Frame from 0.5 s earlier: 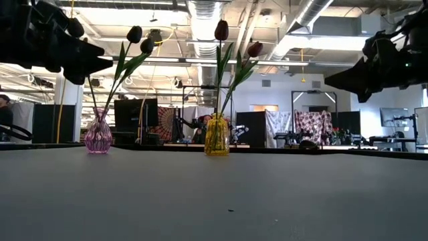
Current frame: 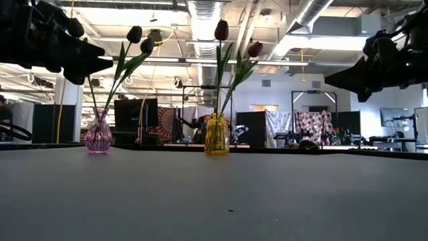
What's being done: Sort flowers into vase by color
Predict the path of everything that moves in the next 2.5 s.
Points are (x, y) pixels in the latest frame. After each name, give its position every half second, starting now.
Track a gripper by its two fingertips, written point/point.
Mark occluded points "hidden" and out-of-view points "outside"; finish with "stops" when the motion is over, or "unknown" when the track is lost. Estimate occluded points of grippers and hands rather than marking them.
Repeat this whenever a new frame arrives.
robot's left gripper: (111, 64)/(104, 55) (111, 64)/(104, 55) (111, 67)/(103, 58) (112, 72)/(104, 64) stops

